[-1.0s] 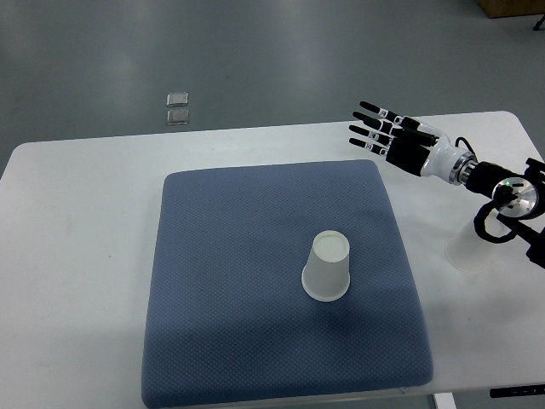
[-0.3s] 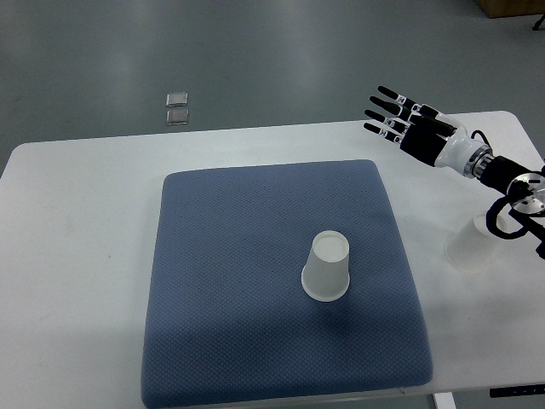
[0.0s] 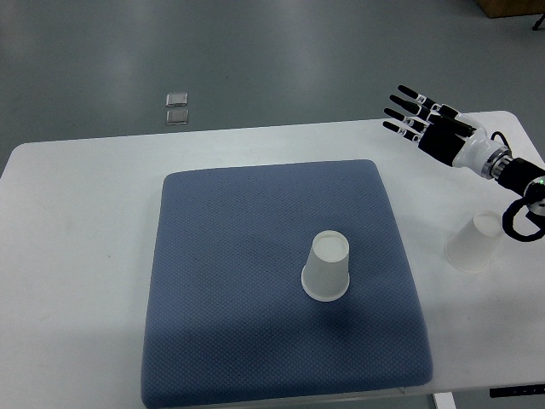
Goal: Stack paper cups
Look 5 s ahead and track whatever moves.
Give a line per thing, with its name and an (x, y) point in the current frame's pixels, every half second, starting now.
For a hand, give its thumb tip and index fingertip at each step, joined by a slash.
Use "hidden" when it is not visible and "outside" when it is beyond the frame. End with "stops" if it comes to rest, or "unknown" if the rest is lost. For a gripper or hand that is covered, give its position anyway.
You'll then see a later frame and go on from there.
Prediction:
white paper cup: (474, 243) (474, 243) (474, 243) (474, 243) (474, 243) (474, 243) (474, 243) (463, 230) (449, 214) (415, 201) (369, 206)
black and white robot hand: (429, 118)/(399, 87) (483, 101)/(460, 58) (468, 103)/(473, 52) (485, 165)/(470, 113) (501, 226)/(468, 174) (499, 245)/(460, 195) (492, 254)/(451, 205) (477, 241)/(442, 200) (461, 222)/(433, 190) (427, 207)/(400, 183) (385, 211)/(350, 189)

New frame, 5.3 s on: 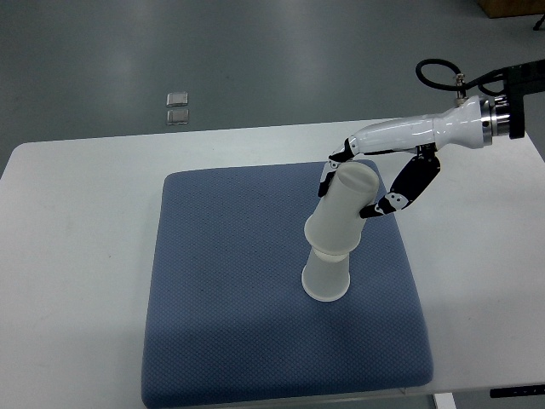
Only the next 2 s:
white paper cup: (341, 210) (339, 221) (333, 233) (328, 257) (327, 263)
black and white robot hand: (360, 214)/(320, 193) (357, 226)/(318, 207) (364, 242)/(308, 205) (359, 230)/(303, 171) (343, 200)/(320, 147)

